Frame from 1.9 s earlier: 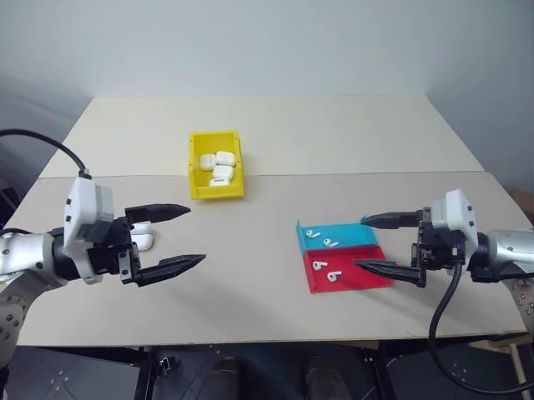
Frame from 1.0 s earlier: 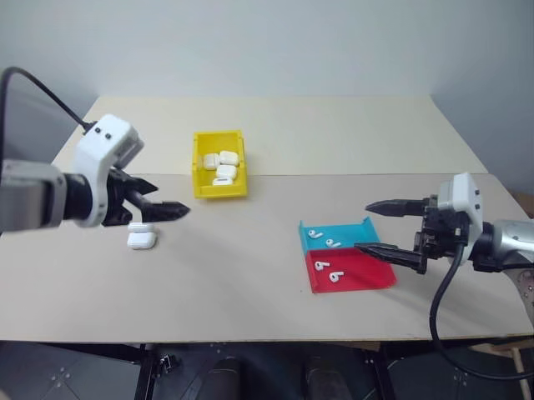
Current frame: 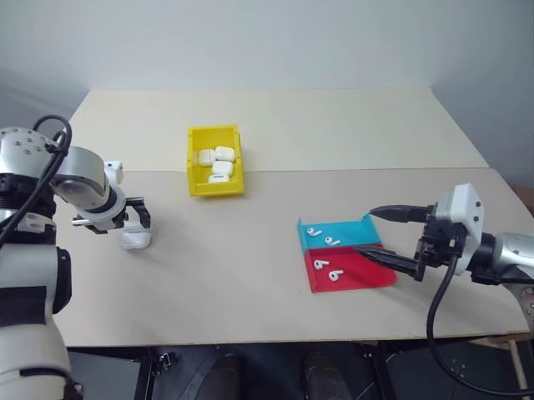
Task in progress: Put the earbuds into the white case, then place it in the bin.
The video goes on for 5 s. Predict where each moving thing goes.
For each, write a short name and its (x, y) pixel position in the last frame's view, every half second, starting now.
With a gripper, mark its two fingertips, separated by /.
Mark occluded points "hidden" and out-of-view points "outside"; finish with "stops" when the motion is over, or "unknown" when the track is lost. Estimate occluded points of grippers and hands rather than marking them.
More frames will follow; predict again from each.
white earbud charging case: (138, 236) (138, 236) (139, 233) (234, 177) (262, 197) (268, 225) (271, 236) (265, 240) (270, 226) (284, 208) (283, 208)
white earbud: (335, 275) (335, 275) (335, 275) (335, 275) (335, 275) (335, 275) (335, 275) (335, 275) (336, 204) (309, 172) (296, 191)
left gripper: (103, 227)/(148, 227) (114, 237)/(159, 236) (124, 239)/(154, 237) (231, 174)/(252, 190) (262, 187)/(278, 220) (270, 212)/(282, 247) (272, 223)/(284, 258) (268, 226)/(280, 262) (272, 213)/(283, 248) (285, 198)/(296, 232) (284, 199)/(295, 232)
right gripper: (369, 212)/(354, 248) (369, 210)/(353, 247) (372, 210)/(355, 246) (368, 204)/(355, 242) (357, 221)/(348, 255) (346, 243)/(342, 269) (338, 263)/(336, 281) (335, 269)/(333, 282) (335, 201)/(330, 209) (309, 169)/(302, 178) (297, 184)/(288, 197)

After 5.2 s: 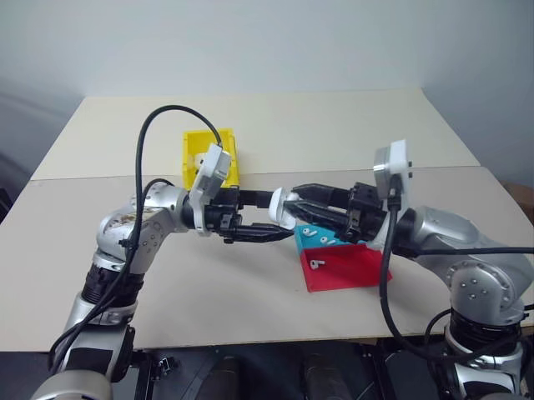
white earbud charging case: (283, 208) (269, 210) (256, 214) (254, 215) (252, 216) (251, 216) (250, 217) (249, 217) (253, 203) (276, 172) (287, 158)
white earbud: (291, 198) (275, 203) (263, 208) (261, 208) (259, 209) (258, 210) (256, 210) (256, 210) (260, 196) hidden hidden
white earbud: (330, 242) (330, 242) (330, 242) (330, 242) (330, 242) (327, 242) (324, 242) (322, 241) (329, 204) (312, 158) (295, 148)
left gripper: (284, 199)/(295, 233) (270, 199)/(280, 232) (258, 203)/(268, 237) (256, 204)/(266, 238) (254, 205)/(265, 238) (253, 205)/(264, 239) (251, 206)/(263, 239) (251, 206)/(263, 239) (255, 193)/(267, 225) (277, 166)/(290, 193) (288, 154)/(302, 179)
right gripper: (292, 190)/(283, 204) (304, 191)/(298, 212) (309, 202)/(311, 223) (316, 216)/(319, 233) (321, 227)/(325, 240) (320, 231)/(324, 242) (320, 235)/(323, 245) (318, 237)/(322, 244) (327, 201)/(327, 208) (311, 157)/(307, 163) (296, 147)/(290, 152)

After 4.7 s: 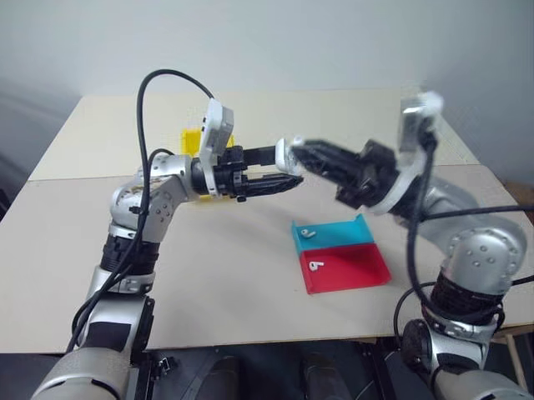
white earbud charging case: (289, 157) (286, 159) (285, 160) (289, 163) (300, 173) (309, 182) (310, 184) (321, 186) (334, 188) (329, 185) (305, 173)
white earbud: hidden hidden (293, 154) (296, 158) (308, 168) (316, 176) (317, 178) (327, 180) (340, 181) (345, 182) hidden
white earbud: (297, 144) (293, 151) (290, 157) (294, 161) (307, 174) (319, 186) (318, 192) (327, 194) (340, 197) (345, 198) hidden
left gripper: (290, 153)/(304, 179) (287, 154)/(301, 180) (286, 156)/(299, 181) (289, 159)/(302, 186) (301, 169)/(315, 197) (310, 177)/(325, 207) (311, 178)/(326, 209) (322, 179)/(336, 211) (334, 179)/(349, 213) (330, 175)/(344, 209) (305, 166)/(319, 194)
right gripper: (296, 144)/(291, 149) (295, 149)/(290, 154) (293, 154)/(286, 160) (295, 158)/(289, 166) (307, 170)/(301, 179) (320, 181)/(314, 192) (324, 182)/(316, 200) (330, 165)/(324, 180) (339, 144)/(336, 152) (332, 148)/(331, 153) (356, 152)/(354, 157)

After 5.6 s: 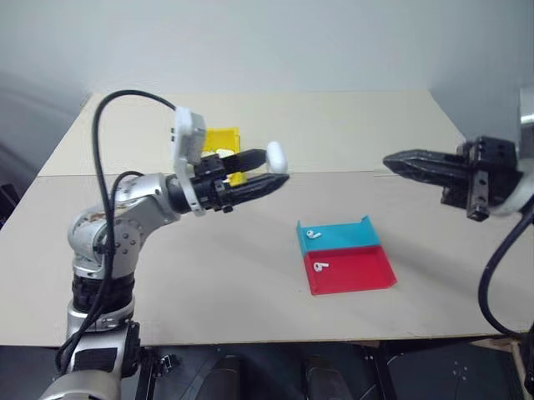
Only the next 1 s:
white earbud charging case: (276, 159) (238, 158) (213, 159)
left gripper: (275, 154)/(290, 176) (233, 147)/(254, 159) (206, 140)/(234, 141)
right gripper: (385, 157)/(383, 162) (371, 178)/(369, 182) (361, 178)/(359, 182)

